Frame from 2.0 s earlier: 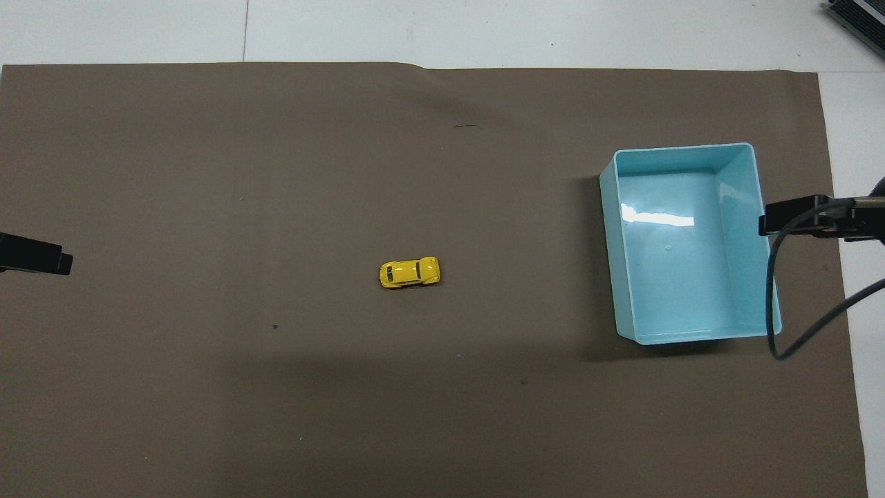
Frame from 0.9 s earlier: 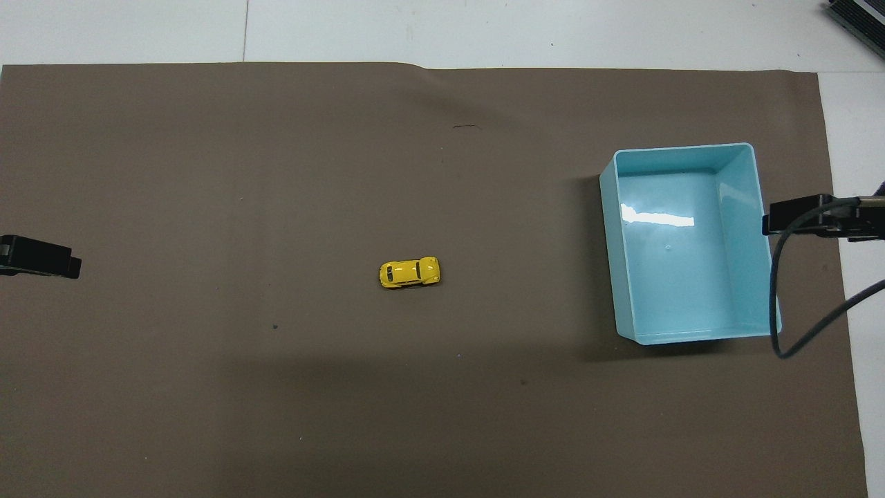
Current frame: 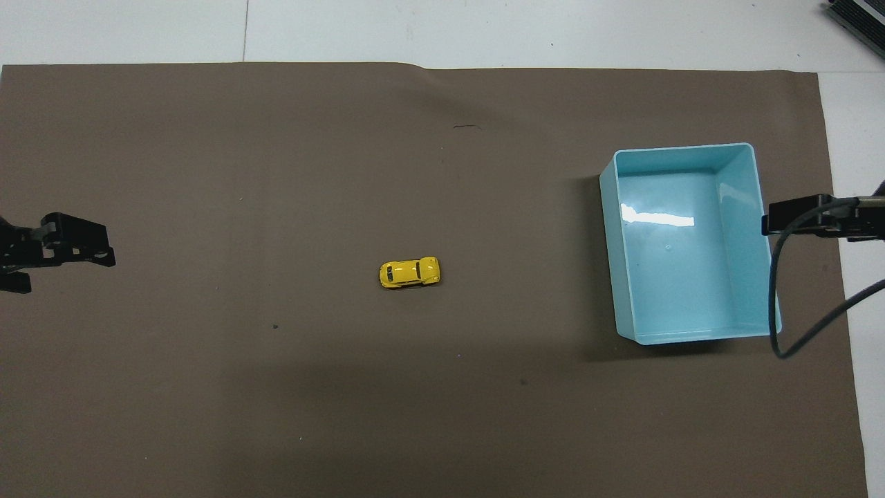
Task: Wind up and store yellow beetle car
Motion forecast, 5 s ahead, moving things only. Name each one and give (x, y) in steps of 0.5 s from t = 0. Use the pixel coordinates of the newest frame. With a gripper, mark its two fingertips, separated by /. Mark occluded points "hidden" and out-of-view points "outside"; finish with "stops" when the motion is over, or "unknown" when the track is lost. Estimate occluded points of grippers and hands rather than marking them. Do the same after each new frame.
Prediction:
robot's left gripper: (104, 257)/(24, 282) (98, 245)/(26, 293) (119, 236)/(68, 301) (198, 211)/(188, 281) (260, 216)/(261, 283) (337, 219)/(348, 274) (376, 226)/(393, 276) (400, 242)/(417, 289) (402, 244)/(418, 289) (409, 257)/(414, 279) (409, 258)/(412, 278)

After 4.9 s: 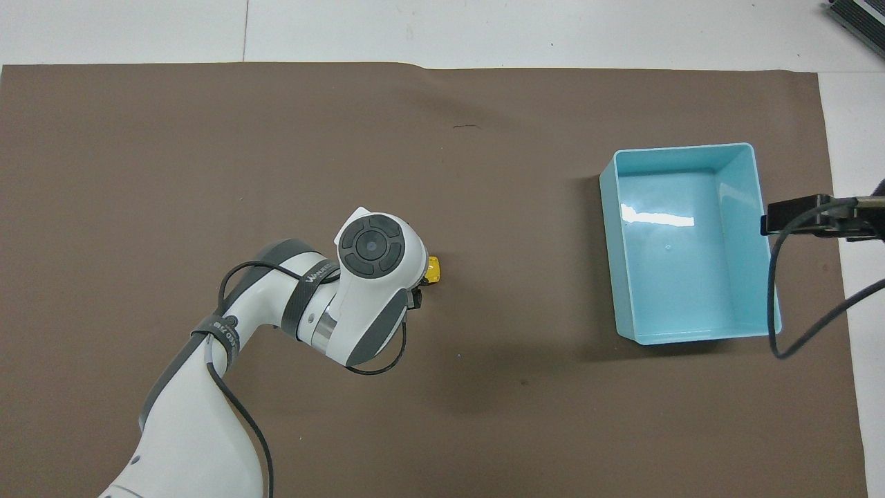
yellow beetle toy car: (409, 271) (394, 270) (364, 267) (364, 267) (438, 259) (540, 248) (570, 242) stops
robot's left gripper: (410, 258)/(413, 279) (389, 256)/(393, 276) (362, 253)/(365, 274) (353, 248)/(357, 277) (357, 225)/(364, 275) (358, 217)/(365, 268) (359, 205)/(363, 257) (334, 166)/(333, 225) (283, 159)/(266, 223) (246, 159)/(211, 218) (201, 169)/(148, 214)
robot's right gripper: (848, 231)/(768, 225) (848, 231)/(768, 225) (848, 231)/(768, 225) (848, 231)/(768, 225) (848, 231)/(768, 225) (849, 230)/(768, 225) (840, 229)/(759, 224) (852, 231)/(771, 224) (838, 231)/(761, 240) (789, 221)/(725, 264) (763, 214)/(724, 283)

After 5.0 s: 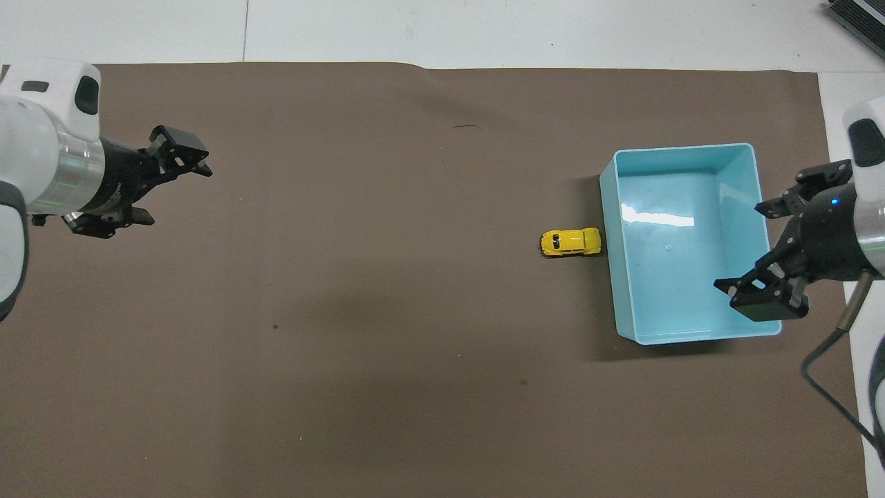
robot's left gripper: (202, 168)/(149, 214) (160, 192)/(93, 217) (109, 220)/(36, 226) (76, 227)/outside (66, 241)/outside (70, 243)/outside (78, 242)/outside (79, 243)/outside (81, 244)/outside (85, 245)/(3, 236) (90, 244)/(10, 236)
robot's right gripper: (764, 214)/(724, 282) (735, 212)/(718, 291) (674, 214)/(680, 291) (632, 208)/(644, 280) (631, 205)/(642, 274) (621, 199)/(629, 262) (622, 200)/(633, 259) (612, 210)/(622, 265) (603, 213)/(612, 267) (588, 211)/(596, 262) (579, 212)/(586, 260)

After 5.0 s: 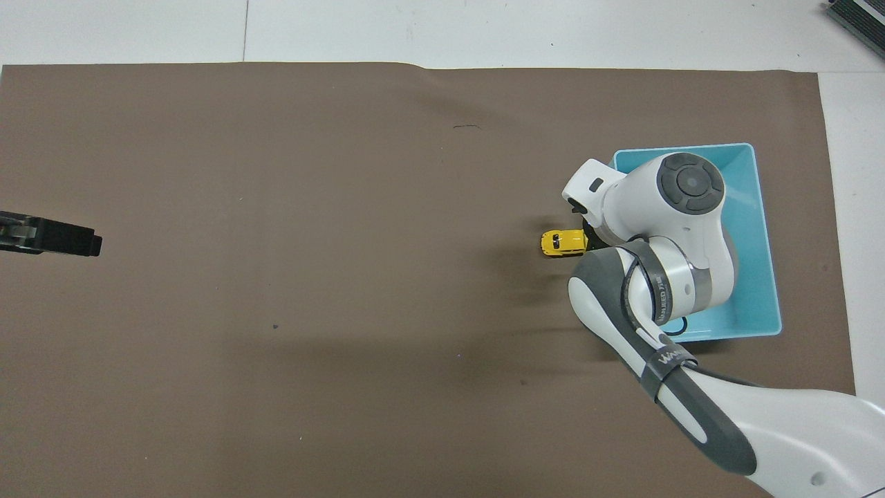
yellow beetle toy car: (571, 242) (571, 242) (571, 242) (571, 242) (571, 243) (566, 236) (559, 227) (567, 223) (591, 223) (598, 221) (653, 216)
robot's right gripper: (579, 212)/(586, 260) (561, 217)/(567, 264) (561, 219)/(566, 264) (561, 227)/(564, 258) (561, 230)/(563, 254) (555, 225)/(556, 249) (548, 215)/(548, 240) (555, 210)/(555, 236) (579, 211)/(578, 238) (623, 205)/(624, 233) (651, 206)/(654, 233)

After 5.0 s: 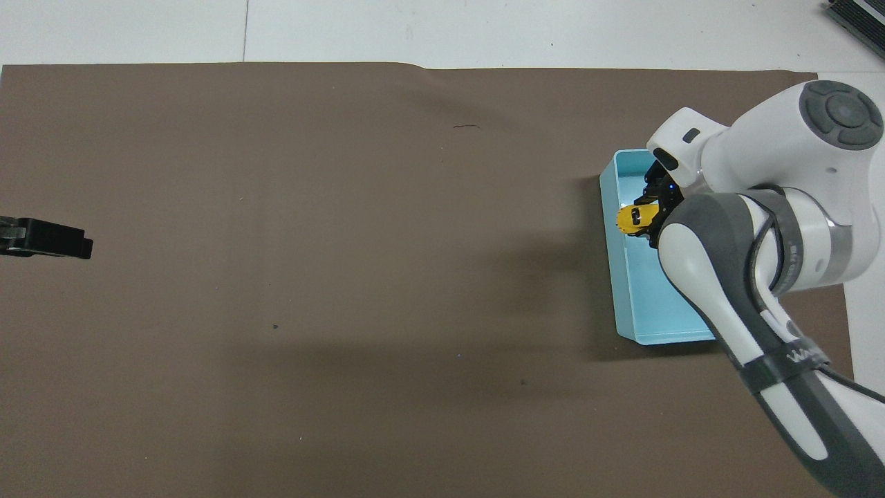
yellow beetle toy car: (653, 216) (681, 228) (692, 237) (677, 249) (671, 253) stops
robot's right gripper: (651, 206)/(653, 233) (677, 219)/(681, 246) (679, 229)/(682, 255) (666, 237)/(670, 262) (659, 241)/(663, 265) (659, 242)/(663, 266) (659, 237)/(665, 270) (659, 229)/(669, 276) (658, 218)/(668, 266) (678, 201)/(690, 252) (709, 192)/(719, 247)

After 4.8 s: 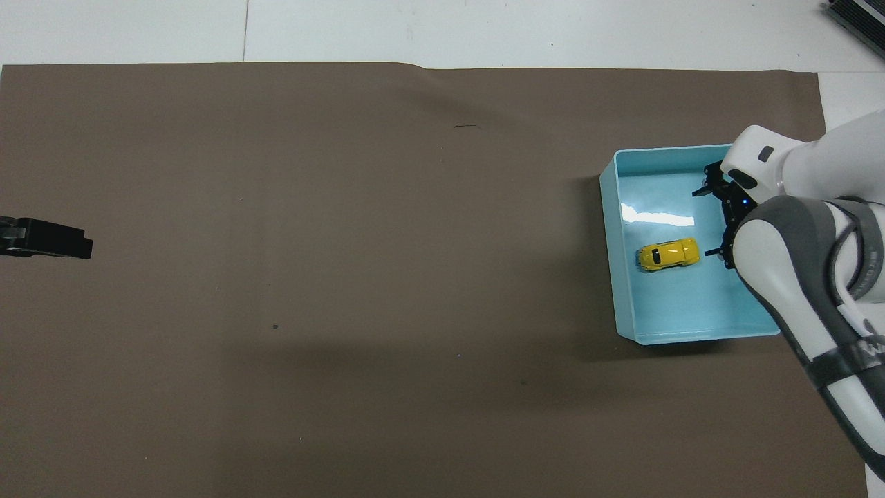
robot's right gripper: (696, 196)/(708, 250) (729, 176)/(738, 234) (747, 168)/(755, 231) (752, 169)/(760, 233) (737, 166)/(738, 231) (745, 163)/(728, 228) (807, 173)/(756, 224) (833, 188)/(770, 226) (844, 221)/(769, 229) (852, 223)/(776, 227) (849, 228)/(773, 225)

